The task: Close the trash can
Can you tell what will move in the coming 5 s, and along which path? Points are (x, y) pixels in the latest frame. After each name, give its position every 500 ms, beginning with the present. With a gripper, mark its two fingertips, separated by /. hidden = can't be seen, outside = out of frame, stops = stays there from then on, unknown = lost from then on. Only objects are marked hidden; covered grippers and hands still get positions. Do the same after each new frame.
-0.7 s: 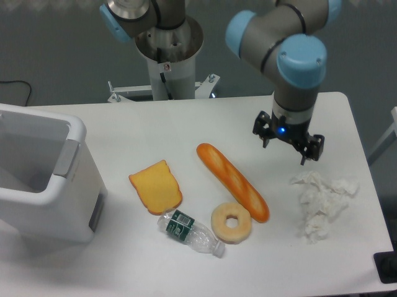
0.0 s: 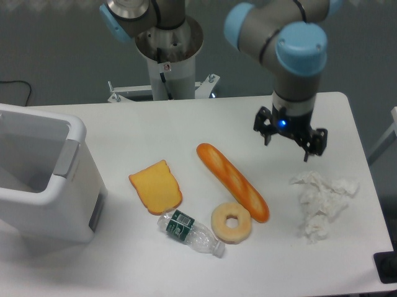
gripper: (305, 163)/(269, 148) (272, 127)/(232, 122) (163, 104)/(118, 101) (41, 89)/outside outside outside outside (2, 96)/outside (33, 107)/outside (68, 122)/(19, 114) (83, 146)/(35, 140)

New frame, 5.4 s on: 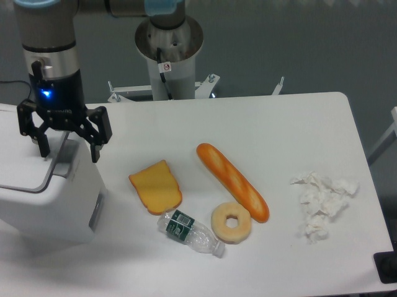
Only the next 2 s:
gripper: (94, 158)/(46, 153) (100, 167)/(54, 163) (99, 166)/(51, 162) (175, 157)/(126, 160) (317, 150)/(273, 154)

